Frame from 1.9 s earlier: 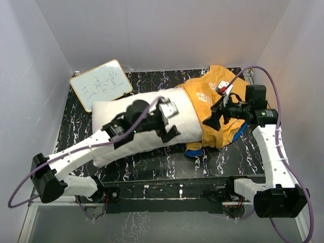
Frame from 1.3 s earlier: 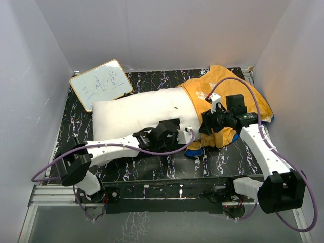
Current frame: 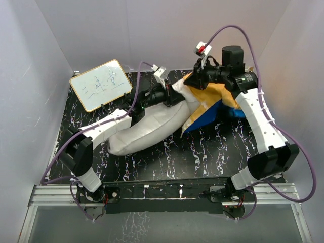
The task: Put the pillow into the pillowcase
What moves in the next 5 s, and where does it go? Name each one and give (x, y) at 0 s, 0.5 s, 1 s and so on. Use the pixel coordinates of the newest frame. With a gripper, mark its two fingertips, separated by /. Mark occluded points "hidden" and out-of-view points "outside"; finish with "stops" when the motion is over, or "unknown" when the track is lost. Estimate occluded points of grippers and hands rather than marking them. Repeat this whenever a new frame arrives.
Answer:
white pillow: (161, 118) (159, 127) (156, 125) (156, 123) (155, 123) (155, 122) (154, 117) (150, 114) (144, 112) (152, 110) (161, 108)
yellow and blue Mickey pillowcase: (214, 102) (214, 100) (206, 93) (202, 91) (202, 90) (201, 90) (201, 91) (201, 91) (198, 91) (200, 96) (203, 102)
robot's left gripper: (186, 97)/(187, 97) (185, 97)/(185, 97) (163, 95)/(163, 94) (162, 93)/(162, 93) (163, 93)/(163, 93) (164, 93)/(164, 93) (167, 88)/(167, 87) (131, 77)/(141, 70) (90, 96)/(107, 89) (96, 130)/(111, 119) (124, 114)/(125, 114)
robot's right gripper: (183, 81)/(183, 81) (181, 82)/(182, 81) (177, 90)/(181, 80) (209, 101)/(221, 90) (209, 116)/(220, 103) (207, 109)/(208, 108) (198, 101)/(198, 100) (195, 101)/(196, 100) (193, 100)/(194, 100) (189, 99)/(190, 99) (167, 96)/(168, 95)

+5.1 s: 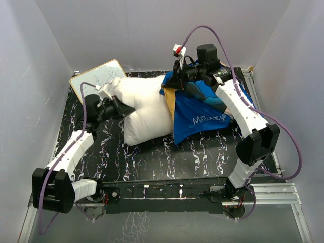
white pillow: (163, 107) (170, 119) (170, 120) (170, 120) (172, 113) (173, 105) (179, 115) (176, 115) (172, 112) (173, 107) (178, 107)
yellow and blue Mickey pillowcase: (204, 104) (220, 110) (217, 106) (222, 106) (222, 96) (222, 86) (214, 102) (211, 100) (211, 99) (213, 94) (218, 86)
robot's left gripper: (135, 109)/(135, 109) (143, 122)/(144, 122) (124, 122)/(138, 116) (134, 136)/(148, 132) (149, 139)/(154, 138) (161, 107)/(161, 107) (152, 132)/(158, 129) (155, 117)/(168, 128) (165, 123)/(170, 139) (167, 120)/(167, 121) (173, 103)/(174, 103)
robot's right gripper: (163, 86)/(163, 85) (177, 95)/(179, 93) (198, 105)/(208, 89) (205, 141)/(216, 130) (197, 126)/(198, 125) (166, 78)/(167, 77) (177, 102)/(182, 94) (214, 103)/(223, 95) (216, 106)/(225, 99) (216, 111)/(225, 103) (228, 100)/(241, 92)

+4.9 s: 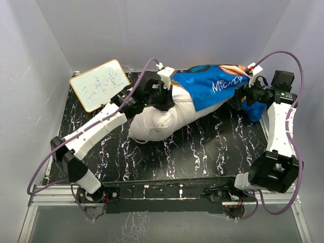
white pillow: (178, 107) (176, 105) (174, 104) (171, 102) (171, 112) (173, 130) (170, 125) (169, 122) (172, 118) (176, 105) (178, 110)
yellow and blue Mickey pillowcase: (219, 88) (211, 75) (204, 65) (200, 63) (203, 74) (212, 96) (212, 95) (211, 95) (213, 91) (226, 77) (224, 91)
robot's left gripper: (173, 103)/(174, 103) (161, 97)/(161, 97) (157, 97)/(157, 96) (154, 96)/(154, 96) (151, 100)/(152, 99) (149, 118)/(153, 113) (114, 104)/(129, 98) (126, 142)/(136, 129) (146, 132)/(147, 132) (152, 116)/(153, 115) (135, 107)/(149, 109)
robot's right gripper: (227, 101)/(240, 92) (227, 92)/(238, 91) (214, 82)/(222, 81) (210, 74)/(211, 74) (202, 66)/(202, 65) (191, 108)/(192, 106) (207, 103)/(216, 93) (213, 108)/(223, 102) (208, 96)/(209, 95) (195, 97)/(196, 96) (216, 107)/(225, 99)

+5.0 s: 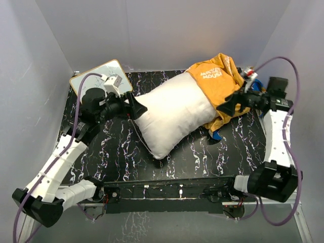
white pillow: (178, 110) (175, 110) (174, 109) (176, 108) (181, 102) (184, 117) (186, 109) (185, 109) (184, 108) (188, 103) (181, 116)
yellow and blue Mickey pillowcase: (224, 91) (226, 91) (226, 91) (225, 88) (223, 76) (224, 75) (223, 77) (224, 76) (224, 76) (216, 68) (212, 80)
robot's left gripper: (135, 107)/(148, 109) (170, 125)/(181, 141) (167, 122)/(178, 138) (167, 124)/(174, 134) (175, 114)/(176, 115) (172, 113)/(172, 113) (148, 106)/(161, 102) (140, 102)/(153, 103) (158, 105)/(173, 117) (167, 88)/(169, 89) (136, 118)/(152, 115)
robot's right gripper: (216, 107)/(224, 99) (222, 123)/(229, 128) (221, 125)/(227, 132) (213, 124)/(219, 132) (214, 85)/(215, 86) (183, 91)/(183, 91) (199, 93)/(202, 84) (218, 94)/(227, 90) (216, 105)/(218, 104) (189, 55)/(190, 54) (196, 101)/(204, 90)

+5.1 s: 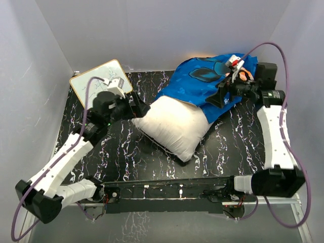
white pillow: (179, 120) (179, 120) (179, 108) (181, 104) (180, 114) (178, 114) (177, 107) (176, 105) (174, 106) (173, 106) (173, 109)
yellow and blue Mickey pillowcase: (211, 84) (211, 84) (211, 73) (211, 73) (213, 91) (215, 96) (215, 93) (210, 80) (203, 69) stops
robot's left gripper: (134, 108)/(150, 106) (175, 122)/(188, 137) (178, 122)/(179, 123) (168, 78)/(169, 78) (142, 111)/(153, 106) (182, 125)/(192, 142) (173, 126)/(174, 126) (161, 82)/(163, 82) (158, 105)/(158, 104) (156, 105)/(157, 104) (155, 97)/(156, 96)
robot's right gripper: (204, 99)/(215, 86) (204, 118)/(214, 111) (201, 97)/(202, 96) (183, 60)/(183, 58) (191, 103)/(195, 95) (222, 103)/(229, 100) (221, 108)/(229, 103) (225, 96)/(233, 85) (201, 100)/(211, 93) (208, 86)/(214, 83) (191, 54)/(191, 53)

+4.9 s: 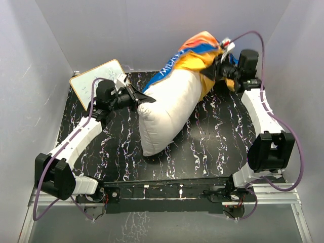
white pillow: (171, 105) (180, 119) (177, 126) (178, 128) (177, 122) (176, 114) (180, 116) (181, 114) (182, 108) (184, 103) (186, 102)
yellow and blue Mickey pillowcase: (197, 62) (215, 83) (203, 91) (202, 91) (201, 86) (216, 84) (225, 101) (224, 99) (226, 97) (227, 93) (226, 89)
robot's left gripper: (155, 101)/(156, 100) (155, 114)/(156, 113) (128, 104)/(143, 100) (171, 125)/(186, 137) (174, 125)/(175, 125) (169, 108)/(170, 108) (158, 107)/(170, 107) (183, 130)/(189, 149) (177, 125)/(177, 126) (185, 101)/(186, 102) (188, 100)/(189, 100)
robot's right gripper: (199, 70)/(200, 69) (182, 97)/(186, 92) (205, 111)/(217, 100) (211, 112)/(222, 106) (207, 94)/(208, 94) (189, 102)/(190, 101) (206, 111)/(212, 101) (225, 119)/(232, 119) (225, 125)/(232, 124) (227, 116)/(235, 118) (217, 101)/(226, 101)

